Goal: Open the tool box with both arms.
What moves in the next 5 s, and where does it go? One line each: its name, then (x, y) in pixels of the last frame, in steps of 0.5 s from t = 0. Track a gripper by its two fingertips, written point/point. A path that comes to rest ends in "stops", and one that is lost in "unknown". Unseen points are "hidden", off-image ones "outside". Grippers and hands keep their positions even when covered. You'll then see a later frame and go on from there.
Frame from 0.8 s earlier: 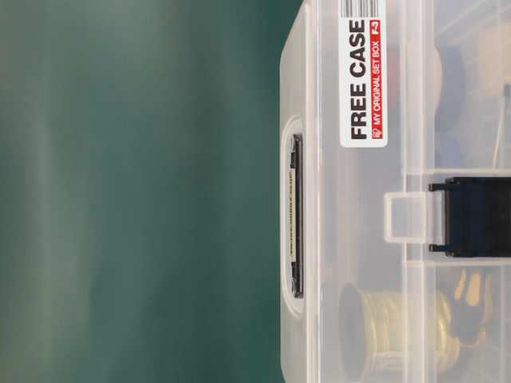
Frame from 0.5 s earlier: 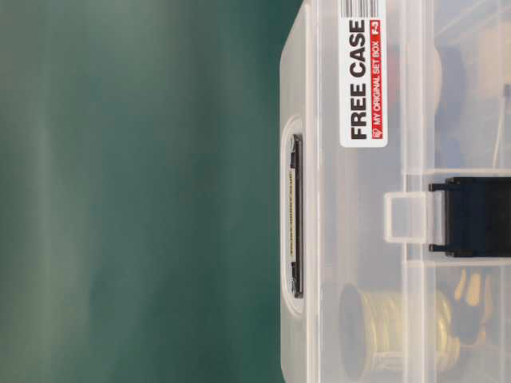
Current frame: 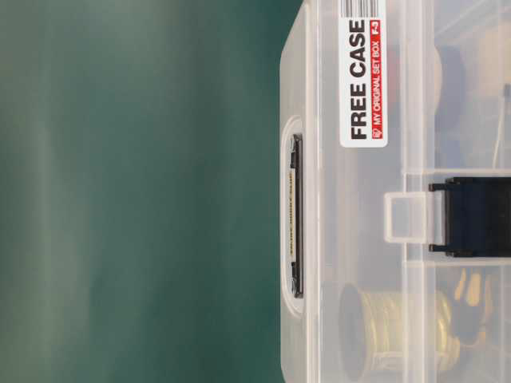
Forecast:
translucent plastic toolbox lid: (348, 214) (348, 214) (349, 215) (346, 215) (301, 214) (275, 211) (257, 209) (248, 209) (249, 208) (251, 209) (258, 210)
left gripper: outside outside outside outside outside outside outside outside outside (220, 373)/(212, 376) (229, 366)/(221, 368)
right gripper: outside outside outside (306, 4)/(302, 6) (258, 3)/(253, 6) (238, 10)/(232, 12) (224, 18)/(216, 20) (215, 28)/(208, 30) (220, 38)/(213, 40) (225, 47)/(218, 49) (232, 56)/(225, 58)

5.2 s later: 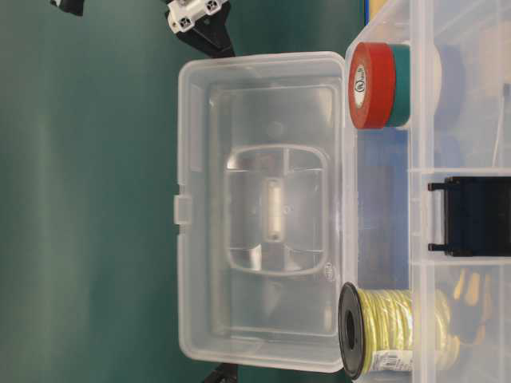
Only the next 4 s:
translucent plastic toolbox lid: (262, 211) (278, 211) stops
right gripper: (236, 61)/(229, 62) (237, 19)/(231, 23) (253, 13)/(246, 18) (280, 8)/(262, 19) (303, 8)/(292, 18) outside outside outside outside

